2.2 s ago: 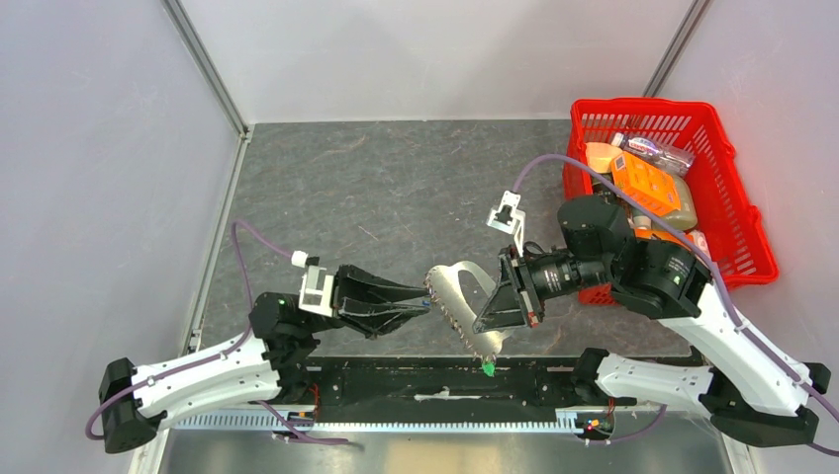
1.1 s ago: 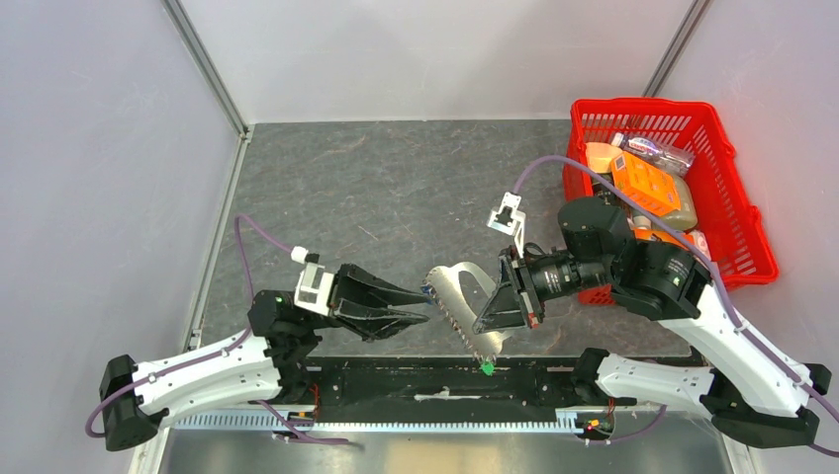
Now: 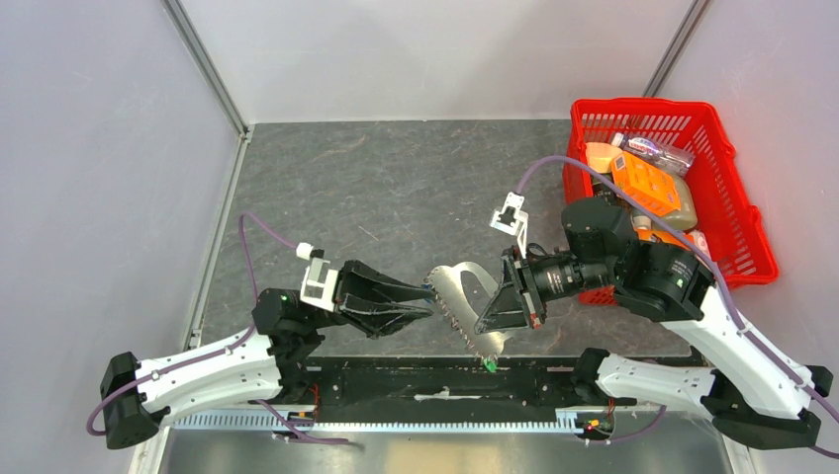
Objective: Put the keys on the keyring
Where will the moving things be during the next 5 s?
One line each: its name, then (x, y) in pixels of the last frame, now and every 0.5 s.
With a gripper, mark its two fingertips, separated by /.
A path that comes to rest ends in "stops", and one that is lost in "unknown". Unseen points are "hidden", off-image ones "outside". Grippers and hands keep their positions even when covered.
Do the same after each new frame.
blue key tag: (431, 292) (436, 298) (435, 299) (435, 300) hidden hidden (429, 282) hidden hidden (430, 276) (433, 274)
robot's left gripper: (432, 294)/(430, 309) (433, 290)/(432, 304) (432, 291)/(430, 306) (433, 292)/(432, 306) (441, 289)/(441, 302) (442, 289)/(442, 302) (440, 294)/(440, 298) (437, 290)/(437, 301) (440, 286)/(440, 298) (438, 286)/(438, 290) (438, 283)/(438, 283)

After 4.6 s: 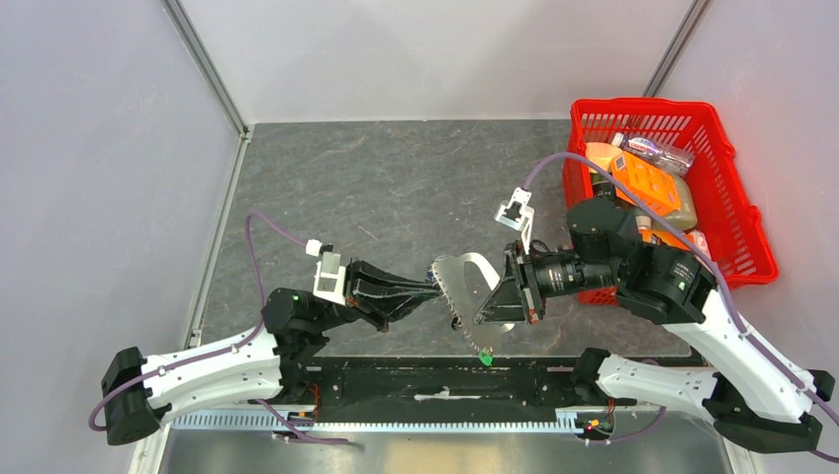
large metal keyring plate: (471, 300) (473, 303) (468, 302) (458, 301) (452, 306) (447, 312) (442, 318) (455, 289) (456, 281) (453, 308) (450, 341)
green key tag: (486, 359) (487, 363) (476, 363) (456, 363) (445, 370) (441, 374) (437, 377) hidden hidden hidden hidden
blue key tag: (430, 276) (435, 274) (435, 275) (430, 277) (431, 279) hidden hidden (437, 291) (451, 275) hidden hidden
yellow key tag: hidden hidden hidden hidden hidden hidden hidden hidden (463, 246) (465, 275) (467, 314)
robot's left gripper: (437, 287)/(437, 287) (439, 282)/(439, 282) (433, 285)/(433, 285) (432, 284)/(432, 284) (437, 287)/(437, 287) (450, 301)/(450, 301) (447, 300)/(447, 300) (450, 271)/(450, 271) (450, 260)/(450, 260) (445, 270)/(445, 270) (452, 313)/(452, 313)
robot's right gripper: (474, 319)/(474, 319) (478, 322)/(478, 322) (472, 321)/(472, 321) (456, 314)/(462, 307) (475, 295)/(496, 277) (476, 294)/(500, 272) (491, 293)/(517, 273) (500, 295)/(527, 278) (498, 298)/(525, 280) (493, 302)/(518, 283) (479, 321)/(488, 294)

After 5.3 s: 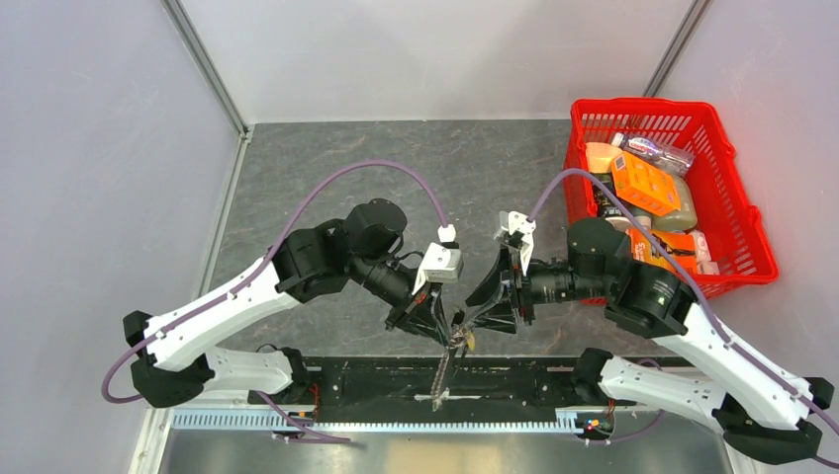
large metal keyring plate: (448, 363) (447, 357) (450, 357) (455, 338) stops
yellow key tag: (469, 340) (465, 335) hidden (463, 318) (472, 307) (467, 305) (469, 319) (470, 320) (470, 317) stops
robot's left gripper: (448, 342)/(448, 342) (447, 342)/(447, 342) (452, 326)/(452, 326) (454, 324)/(454, 324) (454, 316)/(454, 316) (452, 315)/(452, 315) (450, 320)/(450, 320) stops
robot's right gripper: (465, 323)/(466, 303) (469, 339)/(464, 314) (459, 331)/(455, 312) (467, 331)/(463, 309) (484, 330)/(481, 306) (477, 325)/(473, 302) (476, 323)/(472, 301) (475, 325)/(470, 303) (471, 324)/(465, 304) (468, 322)/(462, 302) (476, 326)/(470, 305)

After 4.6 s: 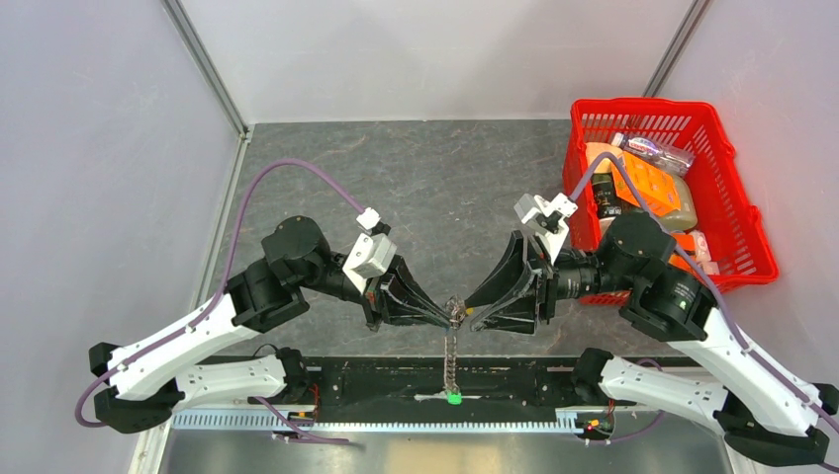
green key tag: (454, 398) (450, 393) (447, 387) hidden (425, 403) hidden (459, 398) (456, 401) hidden (429, 347) hidden
robot's right gripper: (470, 323)/(465, 303) (474, 326)/(468, 304) (471, 325)/(465, 305) (475, 326)/(469, 309) (476, 328)/(470, 311) (465, 323)/(461, 306) (464, 319)/(461, 307) (467, 312)/(465, 307) (460, 310)/(459, 306) (458, 316)/(458, 316) (460, 309)/(460, 309)

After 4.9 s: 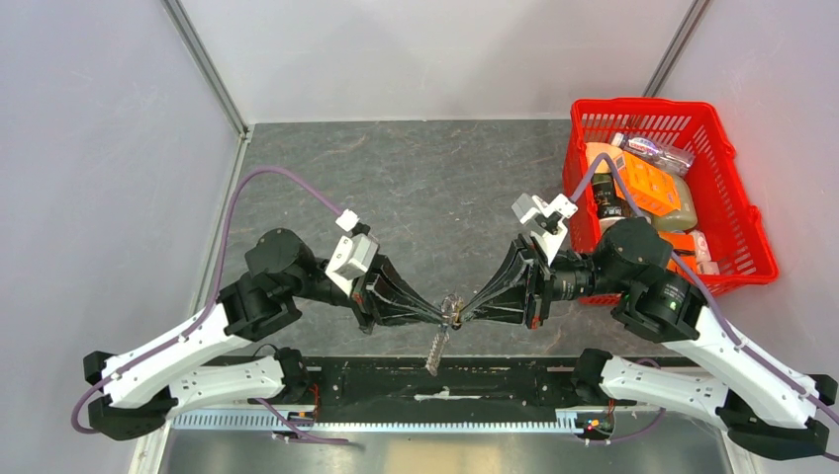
large metal keyring plate: (443, 335) (433, 326) (449, 323) (449, 311) (439, 291) (439, 289) (440, 289) (442, 288) (439, 284) (439, 291) (433, 314)
green key tag: hidden hidden (449, 376) (456, 371) (419, 332) (428, 340) (431, 339) (434, 338) (420, 330) (419, 332) (406, 354)
blue key tag: hidden hidden (444, 307) (439, 288) (443, 279) (438, 271) (444, 274) (451, 276) (452, 274) hidden hidden
yellow key tag: (459, 318) (463, 313) (468, 300) (458, 281) (458, 276) hidden hidden (463, 272) (468, 275) (472, 286) (468, 311)
robot's left gripper: (442, 317)/(442, 317) (434, 305)/(434, 305) (437, 296)/(422, 344) (428, 256)/(425, 300) (425, 248)/(421, 288) (434, 241)/(433, 276) (442, 245)/(442, 269) (442, 249)/(442, 263) (443, 256)/(443, 256) (448, 266)/(448, 266) (447, 291)/(447, 291)
robot's right gripper: (460, 311)/(460, 311) (460, 294)/(460, 294) (455, 281)/(455, 281) (458, 273)/(458, 273) (456, 264)/(456, 264) (456, 258)/(456, 258) (456, 253)/(456, 253) (456, 253)/(456, 253) (453, 253)/(453, 253) (463, 264)/(463, 261) (476, 273)/(477, 248)

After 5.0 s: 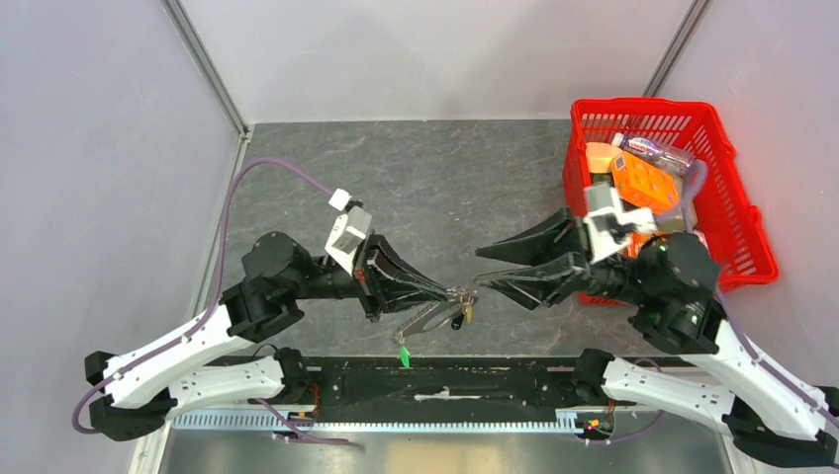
large metal keyring plate: (433, 316) (430, 332) (433, 331) (432, 331) (436, 330) (445, 327) (439, 322) (440, 321) (450, 321) (457, 318) (460, 315)
green key tag: (405, 356) (409, 372) (408, 372) (403, 358) (409, 358) (422, 369) (404, 352) hidden hidden hidden (448, 360)
yellow key tag: (468, 313) (464, 330) (463, 331) (464, 330) (470, 331) (481, 333) (475, 323) (477, 320) (490, 317) (482, 307) (474, 299)
robot's left gripper: (447, 293)/(447, 293) (448, 312)/(448, 312) (448, 312)/(448, 312) (448, 312)/(448, 312) (448, 312)/(448, 312) (445, 297)/(443, 315) (453, 293)/(451, 311) (460, 299)/(460, 303) (454, 298)/(452, 310) stops
robot's right gripper: (473, 273)/(473, 249) (446, 305)/(447, 287) (453, 316)/(453, 298) (449, 314)/(449, 309) (450, 311)/(450, 311) (466, 309)/(466, 309) (464, 302)/(464, 302) (457, 298)/(457, 298) (468, 297)/(468, 297) stops

